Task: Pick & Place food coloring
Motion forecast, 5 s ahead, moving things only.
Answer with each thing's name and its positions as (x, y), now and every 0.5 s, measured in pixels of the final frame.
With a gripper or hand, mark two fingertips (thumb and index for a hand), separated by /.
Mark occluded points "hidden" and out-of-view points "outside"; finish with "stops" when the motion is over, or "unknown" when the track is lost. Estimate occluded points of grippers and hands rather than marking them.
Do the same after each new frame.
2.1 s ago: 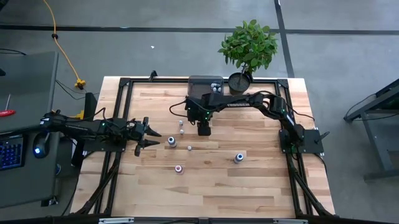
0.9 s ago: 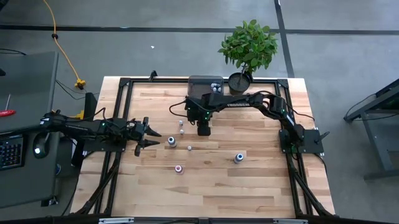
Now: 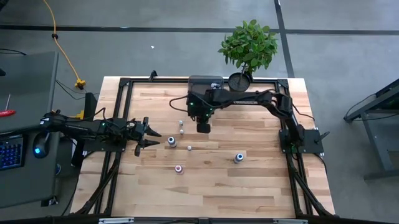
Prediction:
robot's right gripper: (198, 121)/(198, 119) (195, 103)/(196, 102) (204, 84)/(205, 83) (208, 89)/(209, 88) (213, 94)/(214, 92) (213, 96)/(215, 94) (212, 96)/(215, 93) (211, 93)/(214, 90) (207, 98)/(209, 95) (207, 106)/(207, 100) (208, 107)/(209, 99)

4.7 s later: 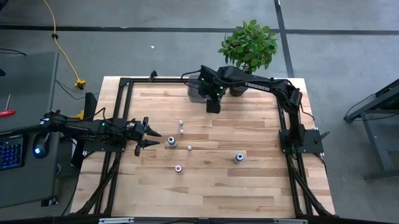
large food coloring bottle: hidden hidden hidden hidden hidden hidden hidden hidden (193, 105) (185, 93) (190, 83)
robot's right gripper: (208, 105)/(209, 97) (208, 107)/(209, 99) (209, 107)/(210, 99) (208, 108)/(210, 101) (208, 107)/(209, 103) (208, 107)/(209, 103) (207, 108)/(208, 104) (203, 109)/(204, 106) (194, 103)/(195, 99) (189, 91)/(189, 87) (193, 82)/(194, 78)

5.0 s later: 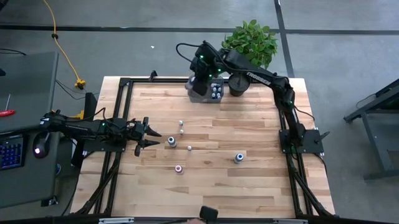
human hand: outside (198, 210)/(202, 206) (197, 208)/(202, 204) (197, 205)/(202, 201) (197, 205)/(202, 201) (197, 220)/(203, 218) outside outside outside outside outside
robot's right gripper: (193, 82)/(194, 78) (195, 81)/(197, 78) (197, 82)/(199, 79) (197, 82)/(199, 79) (196, 82)/(199, 78) (190, 75)/(193, 71) (184, 92)/(186, 86) (197, 129)/(197, 122) (194, 140)/(195, 134) (190, 152)/(190, 145) (190, 150)/(190, 143)

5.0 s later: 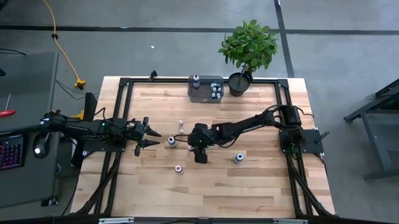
robot's right gripper: (190, 150)/(190, 143) (190, 151)/(190, 144) (189, 150)/(189, 143) (189, 150)/(189, 144) (189, 149)/(189, 146) (189, 149)/(189, 147) (189, 144)/(189, 143) (192, 125)/(192, 124) (201, 97)/(202, 95) (206, 87)/(207, 86) (207, 88)/(208, 88)

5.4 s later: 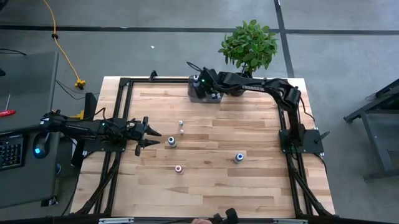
robot's right gripper: (209, 87)/(210, 87) (209, 87)/(210, 86) (209, 88)/(210, 87) (210, 91)/(211, 90) (208, 93)/(210, 93) (207, 93)/(211, 92) (205, 91)/(210, 90) (207, 83)/(212, 80) (203, 80)/(207, 76) (204, 88)/(208, 82) (193, 108)/(193, 100)

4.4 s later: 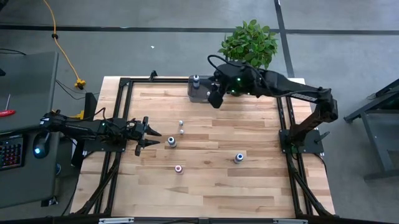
robot's right gripper: (204, 86)/(207, 80) (194, 104)/(195, 96) (193, 118)/(193, 112) (188, 132)/(188, 126) (188, 134)/(187, 129) (186, 133)/(186, 126) (184, 133)/(185, 126) (183, 133)/(184, 126) stops

